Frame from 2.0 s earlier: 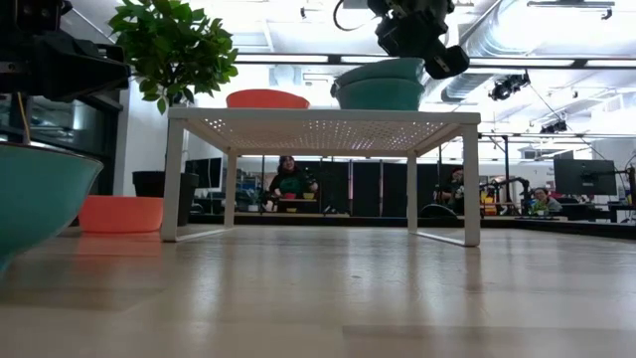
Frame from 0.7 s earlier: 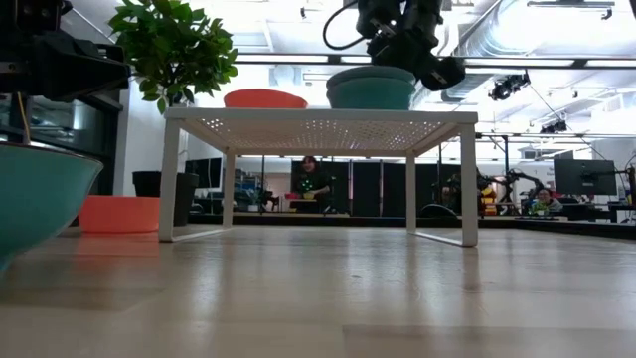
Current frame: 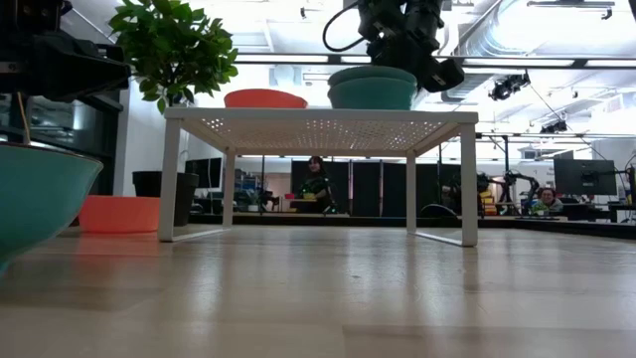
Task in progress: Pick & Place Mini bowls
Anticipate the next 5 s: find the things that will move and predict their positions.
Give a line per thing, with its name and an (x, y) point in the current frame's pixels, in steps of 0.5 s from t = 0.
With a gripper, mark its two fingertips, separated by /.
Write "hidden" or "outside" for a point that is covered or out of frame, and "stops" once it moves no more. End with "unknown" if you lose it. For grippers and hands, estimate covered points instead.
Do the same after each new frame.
robot's right gripper: (400, 100)/(406, 105) (399, 90)/(410, 99) (430, 37)/(437, 46) outside (464, 18)/(464, 21) (447, 71)/(447, 71) (453, 72)/(453, 72) (460, 97)/(460, 97) (468, 113)/(468, 113) (476, 122)/(476, 122) (477, 110)/(477, 110)

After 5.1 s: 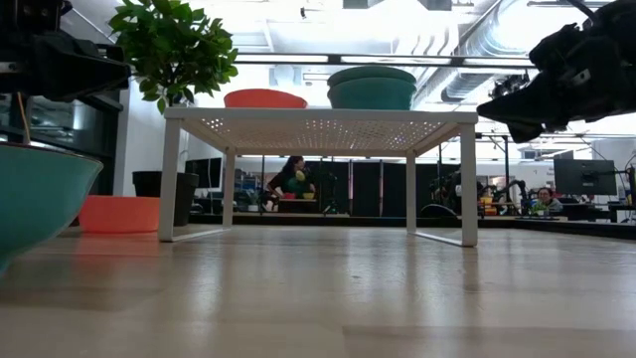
robot's left gripper: (130, 62)/(129, 62) (137, 57)/(136, 57) (157, 55)/(157, 55) (156, 48)/(152, 49) (137, 35)/(115, 29) (90, 42)/(45, 29) (29, 39)/outside (47, 116)/(15, 99) (45, 142)/(3, 115) (41, 179)/outside (28, 190)/outside

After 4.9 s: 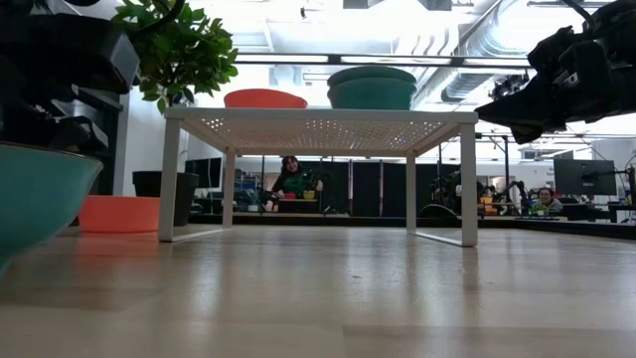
teal bowl with patterned interior: (32, 203) (21, 183) (16, 163) (58, 99) (126, 17) (202, 10) (278, 4) hidden hidden hidden hidden
robot's left gripper: (29, 190)/outside (19, 185)/outside (16, 163)/(15, 162) (73, 75)/(73, 74) outside outside outside outside outside outside outside
robot's right gripper: (474, 115)/(474, 115) (474, 114)/(474, 115) (474, 115)/(474, 115) (474, 115)/(474, 115) (474, 115)/(474, 115) (474, 115)/(474, 115) (474, 115)/(474, 115) (475, 103)/(475, 103) (502, 33)/(502, 33) outside outside

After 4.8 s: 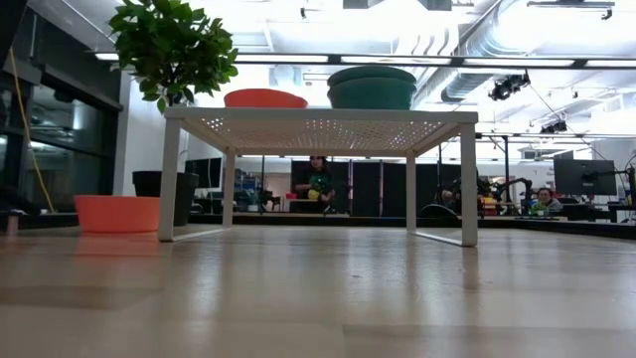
teal bowl with patterned interior: hidden hidden hidden (291, 22) (313, 54) (317, 48) (320, 43) (322, 39) (327, 32) (323, 31) (322, 30)
robot's left gripper: outside outside outside (321, 10)/(321, 10) (326, 20)/(326, 20) (331, 15)/(331, 15) (336, 8)/(336, 8) outside outside outside outside
robot's right gripper: outside outside outside outside outside outside outside outside outside/(376, 0) outside/(364, 4) (354, 5)/(364, 11)

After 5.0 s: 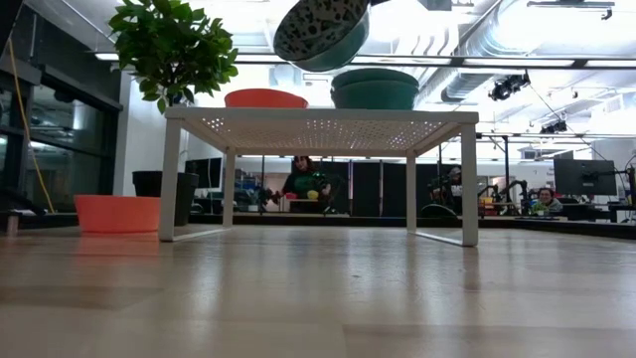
teal bowl with patterned interior: (322, 30) (315, 29) (322, 21) (332, 12) (342, 3) (359, 16) (367, 42) (376, 55) (376, 53) (379, 52) (381, 70)
robot's left gripper: outside outside outside outside outside outside (379, 26)/(379, 26) (377, 39)/(377, 39) (376, 43)/(376, 43) (374, 47)/(374, 47) (378, 69)/(378, 69)
robot's right gripper: (354, 5)/(364, 11) (362, 13)/(365, 14) (359, 16)/(359, 16) outside outside outside (552, 10)/(545, 17) (551, 10)/(545, 17) (554, 20)/(547, 26) (568, 60)/(563, 64) (569, 55)/(564, 60)

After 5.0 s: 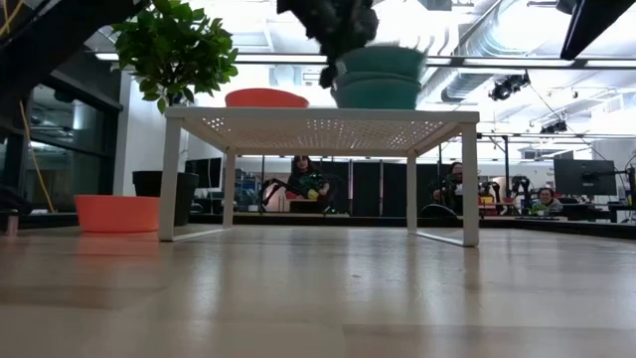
teal bowl with patterned interior: (381, 70) (378, 74) (377, 81) stops
robot's left gripper: (378, 69)/(378, 69) (371, 75)/(371, 75) (369, 79)/(370, 79) (372, 77)/(373, 75) (378, 76)/(382, 65) (372, 83)/(375, 75) (355, 75)/(355, 70) (355, 54)/(351, 52) (351, 19)/(343, 17) (364, 32)/(354, 29) outside
robot's right gripper: (569, 55)/(564, 60) (578, 49)/(571, 55) (580, 46)/(574, 52) (582, 47)/(575, 53) (584, 47)/(577, 53) (584, 47)/(577, 53) (579, 46)/(573, 52) (552, 45)/(549, 49) (551, 100)/(551, 102) (542, 89)/(542, 96) (537, 79)/(537, 87)

